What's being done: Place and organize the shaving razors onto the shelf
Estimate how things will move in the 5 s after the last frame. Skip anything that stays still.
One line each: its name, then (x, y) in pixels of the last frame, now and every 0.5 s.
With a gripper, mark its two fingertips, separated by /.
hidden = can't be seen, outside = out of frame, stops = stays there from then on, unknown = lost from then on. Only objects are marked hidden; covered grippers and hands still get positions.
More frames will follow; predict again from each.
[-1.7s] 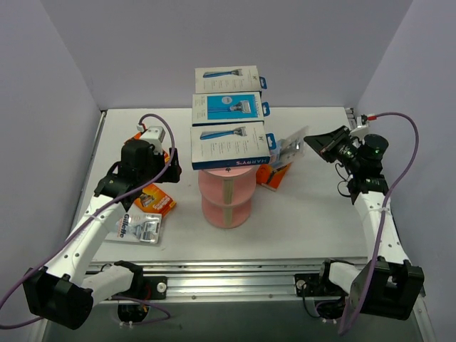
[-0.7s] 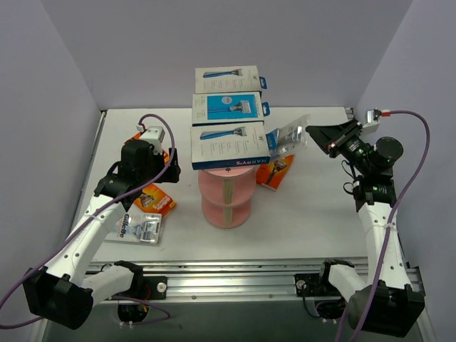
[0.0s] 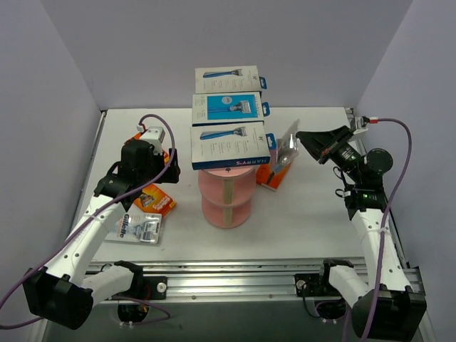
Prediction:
clear razor blister pack: (284, 148) (272, 153) (263, 159) (253, 165) (245, 167) (238, 167) (236, 167) (233, 168) stops
robot's left gripper: (156, 168)/(179, 170) (155, 168)/(179, 170) (155, 168)/(179, 170) (155, 168)/(178, 170) (155, 167)/(178, 169) (165, 164)/(187, 165) (176, 161)/(196, 159) (184, 164)/(198, 161) (187, 165)/(199, 162) (189, 168)/(197, 166) (191, 168)/(199, 166)
robot's right gripper: (297, 133)/(297, 134) (286, 138)/(286, 140) (285, 148)/(285, 150) (281, 159)/(282, 160) (272, 161)/(273, 163) (262, 155)/(265, 160) (263, 159)/(266, 162) (260, 160)/(262, 163) (259, 159)/(268, 165) (262, 161)/(266, 163) (261, 163)/(265, 165)

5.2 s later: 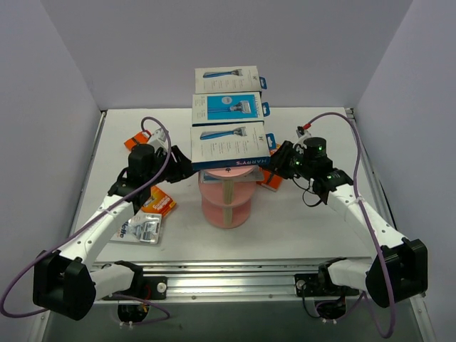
clear razor blister pack: (232, 169) (232, 168) (232, 167) (231, 162) (230, 157) hidden hidden hidden hidden hidden hidden
robot's left gripper: (192, 169)/(200, 166) (194, 170)/(201, 168) (194, 169)/(201, 167) (192, 167)/(200, 165) (190, 163)/(197, 160) (189, 159)/(196, 156) (188, 154)/(195, 152) (190, 152)/(196, 150) stops
robot's right gripper: (259, 164)/(263, 166) (257, 165)/(260, 167) (256, 163)/(259, 165) (254, 161)/(257, 163) (251, 158)/(254, 160) (250, 154)/(253, 156) (248, 153)/(251, 155) (250, 152)/(253, 154) (249, 149)/(252, 151) stops

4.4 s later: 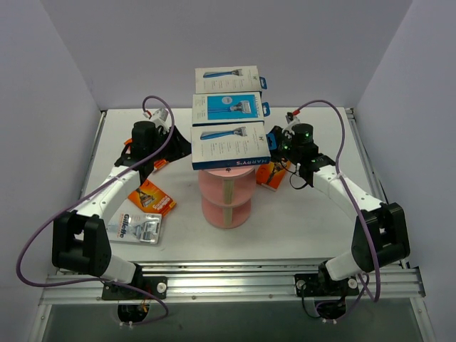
robot's left gripper: (190, 150)/(196, 148) (189, 151)/(197, 148) (186, 151)/(196, 147) (185, 151)/(196, 147) (183, 151)/(194, 147) (180, 149)/(192, 145) stops

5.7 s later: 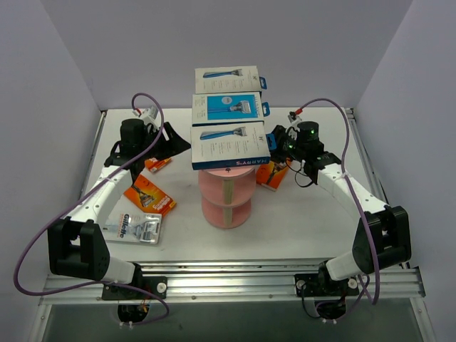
robot's left gripper: (178, 149)/(190, 145) (178, 149)/(190, 145) (178, 149)/(190, 145) (178, 149)/(190, 145) (179, 149)/(190, 145) (178, 150)/(190, 146) (183, 153)/(195, 149) (188, 156)/(200, 152) (190, 156)/(202, 152) (191, 153)/(202, 149) (190, 151)/(201, 147)

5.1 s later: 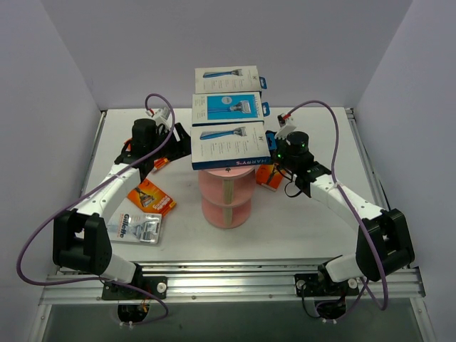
robot's left gripper: (190, 151)/(201, 147) (190, 151)/(201, 146) (187, 149)/(200, 144) (157, 149)/(172, 142) (134, 194)/(150, 181) (138, 216)/(152, 199) (143, 223)/(156, 208) (144, 223)/(155, 210) (145, 222)/(153, 213) (150, 218)/(154, 213) (153, 212)/(153, 212)
robot's right gripper: (246, 149)/(250, 150) (246, 148)/(250, 149) (250, 145)/(254, 146) (267, 144)/(273, 145) (269, 170)/(278, 172) (271, 178)/(279, 180) (272, 180)/(280, 182) (273, 181)/(281, 183) stops

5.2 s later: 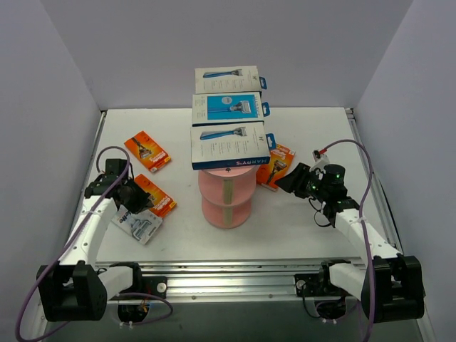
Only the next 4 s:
silver Gillette razor blister pack: (135, 221) (135, 221) (135, 221) (135, 221) (137, 223) (137, 215) (145, 209) (147, 203) (146, 195)
orange razor box: (150, 196) (150, 196) (150, 196) (150, 196) (151, 196) (157, 194) (161, 194) stops
robot's left gripper: (152, 205)/(152, 205) (152, 211)/(161, 205) (151, 213)/(162, 209) (150, 217)/(163, 213) (151, 221)/(164, 218) (154, 220)/(157, 220) (152, 212)/(153, 212) (144, 204)/(144, 204) (145, 201)/(145, 201)

